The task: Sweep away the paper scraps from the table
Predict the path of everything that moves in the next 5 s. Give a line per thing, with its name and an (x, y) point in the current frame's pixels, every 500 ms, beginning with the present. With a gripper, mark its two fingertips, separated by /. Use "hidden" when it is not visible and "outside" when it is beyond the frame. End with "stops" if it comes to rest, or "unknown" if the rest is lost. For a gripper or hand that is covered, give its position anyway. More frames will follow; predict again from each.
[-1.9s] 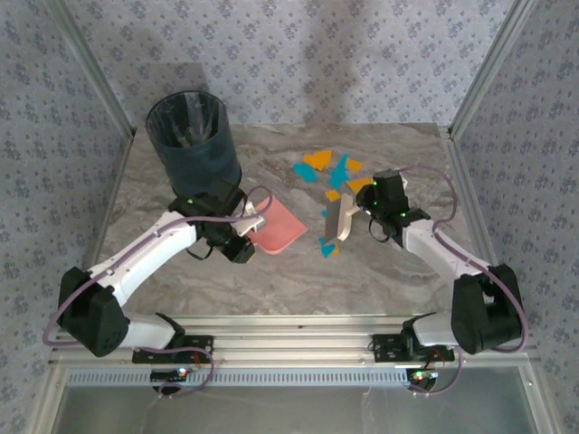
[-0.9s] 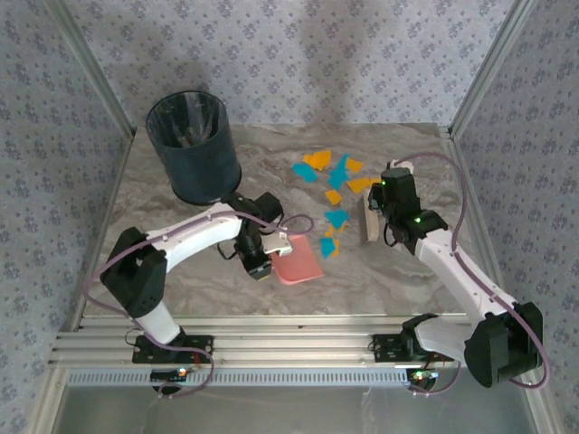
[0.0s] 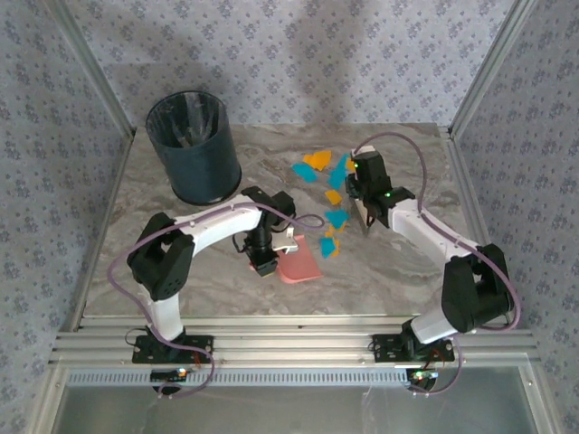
beige hand brush: (361, 205) (347, 212) (342, 222) (337, 231) (333, 238) (339, 237) (345, 235) (336, 235) (324, 235) stops
blue paper scrap: (337, 218) (332, 219) (327, 224) (318, 231) (309, 235) (309, 237) (308, 239) (308, 240) (306, 240) (301, 241) (300, 240)
blue paper scrap: (327, 247) (327, 247) (327, 249) (327, 250) (322, 254) (322, 255) (322, 257) (321, 257) (317, 257) (312, 258) (311, 258)
small orange paper scrap: (329, 231) (329, 232) (325, 236) (317, 241) (310, 247) (309, 249) (309, 251) (308, 252) (305, 252) (299, 253) (298, 253)
narrow orange paper scrap: (335, 248) (335, 248) (335, 248) (335, 248) (324, 248) (322, 249) (321, 249) (320, 249) (316, 249) stops
robot's right gripper: (356, 178)/(363, 177) (337, 187)/(343, 184) (330, 201)/(337, 198) (328, 206)/(335, 203) (324, 208)/(331, 206) (328, 206)/(335, 205) (342, 206)/(350, 205) (336, 211)/(343, 211) (323, 209)/(331, 210) stops

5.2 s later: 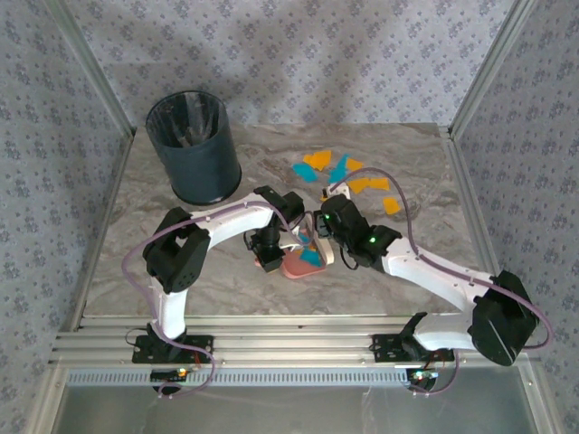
beige hand brush: (321, 239) (342, 231) (395, 213) (415, 204) (404, 202) (379, 209) (347, 225) (328, 238) (324, 241) (332, 242) (348, 240)
orange paper scrap: (391, 205) (391, 205) (391, 205) (391, 205) (387, 208) (374, 214) (341, 228) (317, 238) (310, 242) (310, 247) (311, 240)
robot's right gripper: (319, 213)/(326, 212) (336, 204)/(344, 204) (402, 186)/(410, 188) (425, 176)/(433, 178) (399, 173)/(406, 172) (369, 188)/(375, 186) (337, 204)/(343, 202) (318, 213)/(324, 211) (318, 215)/(324, 212) (329, 216)/(336, 214) (351, 214)/(358, 213)

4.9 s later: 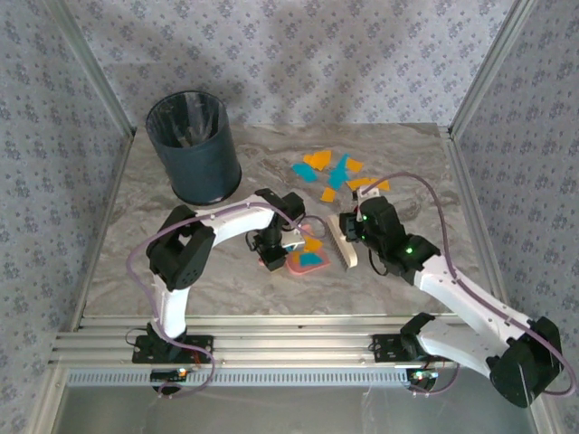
pink dustpan: (302, 251) (299, 232) (301, 201) (281, 153) (250, 114) (224, 95) (216, 89) (209, 85) (199, 74) (189, 66) (195, 69)
beige hand brush: (344, 240) (365, 241) (363, 243) (357, 241) stops
blue paper scrap: (292, 245) (291, 225) (290, 196) (271, 154) (240, 118) (212, 104) (204, 101) hidden hidden hidden hidden
blue paper scrap: (309, 259) (308, 239) (310, 210) (291, 162) (260, 117) (226, 98) (213, 96) hidden hidden hidden hidden
small orange paper scrap: (296, 258) (294, 238) (297, 212) (278, 166) (248, 126) hidden hidden hidden hidden hidden hidden
narrow orange paper scrap: (306, 252) (304, 231) (304, 202) (283, 157) (251, 116) hidden hidden hidden hidden hidden hidden
orange paper scrap: (311, 244) (308, 222) (309, 189) (285, 141) (248, 103) (219, 89) (209, 88) (204, 90) (194, 97) (184, 144) hidden
robot's left gripper: (268, 262)/(271, 268) (267, 248)/(272, 253) (271, 225)/(276, 230) (260, 186)/(266, 188) (242, 153)/(248, 153) (228, 131)/(231, 127) (224, 125)/(225, 119) (222, 114)/(222, 107) (216, 101)/(213, 94) (208, 88)/(203, 82) (216, 93)/(211, 87)
robot's right gripper: (344, 215)/(352, 214) (370, 216)/(378, 216) (370, 217)/(378, 218) (365, 215)/(372, 216) stops

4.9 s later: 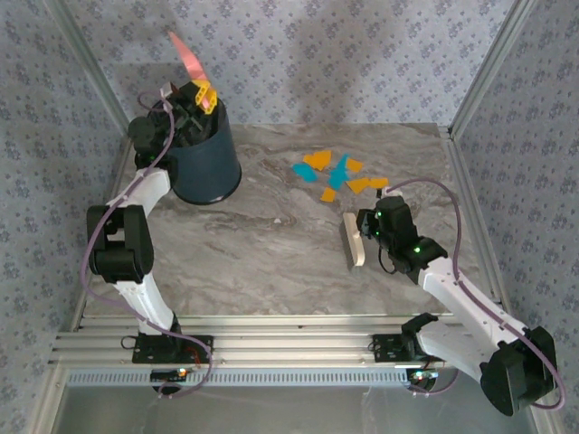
pink dustpan: (191, 66) (213, 81) (244, 120) (271, 177) (277, 219) (283, 237) (286, 240) (286, 240) (285, 242) stops
beige hand brush: (354, 239) (355, 240) (355, 242) (355, 243) (357, 244) (357, 244) (363, 234) (357, 198) (340, 162) (324, 150) (321, 167)
robot's left gripper: (213, 90)/(208, 83) (222, 110)/(223, 103) (240, 161)/(247, 160) (243, 212)/(250, 214) (250, 242)/(256, 246) (255, 256)/(261, 260) (256, 256)/(262, 260) (256, 257)/(262, 261) (255, 258)/(261, 262) (253, 260)/(259, 264) (252, 262)/(257, 266)
robot's right gripper: (363, 213)/(370, 214) (365, 216)/(372, 217) (364, 217)/(371, 218) (367, 217)/(373, 218) (369, 218)/(375, 219) (369, 218)/(376, 220) (380, 211)/(387, 213) (380, 173)/(385, 176) (365, 137)/(369, 141) (345, 126)/(349, 130) (344, 144)/(349, 148)

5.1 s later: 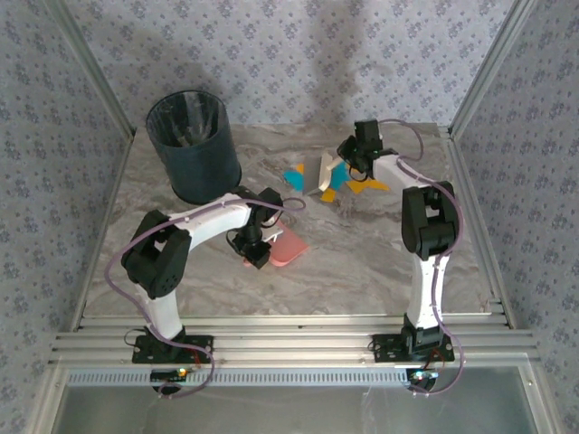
pink dustpan: (281, 245) (278, 247) (278, 254) (286, 268) (289, 271) (291, 267) (292, 265) (294, 260) (294, 259) stops
beige hand brush: (321, 172) (321, 195) (331, 222) (344, 231) (366, 222) (373, 219) (350, 225) (331, 235) (319, 240) (332, 229) (336, 231)
blue paper scrap: (296, 180) (297, 208) (308, 239) (318, 256) (319, 256) (319, 256) (319, 256) (309, 262) (290, 268) stops
large orange paper scrap: (309, 169) (308, 194) (319, 222) (331, 237) (333, 238) (333, 238) (332, 239) (319, 250) (301, 255) stops
small blue paper scrap: hidden hidden (318, 201) hidden (329, 222) (329, 222) (328, 223) (312, 236) (299, 241) stops
robot's left gripper: (251, 262)/(257, 266) (247, 264)/(253, 268) (246, 270)/(251, 275) (254, 280)/(257, 286) (254, 280)/(257, 287) (257, 276)/(261, 282) (258, 275)/(262, 280) (259, 271)/(263, 277) (260, 270)/(264, 275) stops
robot's right gripper: (343, 150)/(347, 154) (339, 169)/(345, 172) (346, 195)/(352, 197) (354, 203)/(361, 204) (372, 196)/(379, 197) (369, 193)/(377, 193) (340, 200)/(347, 198) (323, 209)/(330, 207) (317, 210)/(324, 209) (331, 203)/(339, 202) (331, 211)/(338, 211)

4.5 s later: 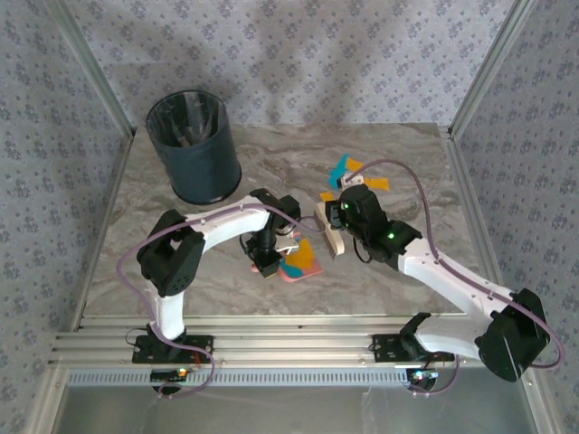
pink dustpan: (295, 258) (297, 256) (299, 254) (300, 246) (299, 212) (276, 159) (248, 116) (227, 96) (210, 82) (205, 82) (202, 83)
beige hand brush: (332, 229) (336, 231) (339, 234) (346, 237) (366, 241) (364, 244) stops
blue paper scrap: (290, 268) (292, 266) (294, 265) (295, 258) (294, 225) (274, 171) (252, 125) (231, 103) (211, 89) hidden hidden
large orange paper scrap: (301, 255) (303, 254) (304, 252) (306, 244) (305, 210) (279, 153) (245, 112) (221, 95) (201, 82) (196, 87) (194, 89)
small blue paper scrap: (299, 241) (300, 239) (302, 237) (302, 229) (299, 195) (269, 144) (235, 106) hidden hidden hidden hidden
robot's left gripper: (260, 270)/(264, 275) (264, 268)/(268, 273) (265, 267)/(269, 273) (268, 264)/(272, 269) (268, 236)/(273, 241) (266, 193)/(272, 196) (238, 156)/(244, 155) (229, 135)/(234, 132) (218, 120)/(221, 115) (218, 117)/(218, 110) (218, 112)/(216, 105)
robot's right gripper: (331, 203)/(338, 202) (331, 211)/(339, 211) (324, 214)/(331, 213) (352, 209)/(360, 210) (373, 215)/(381, 217) (370, 218)/(378, 220) stops

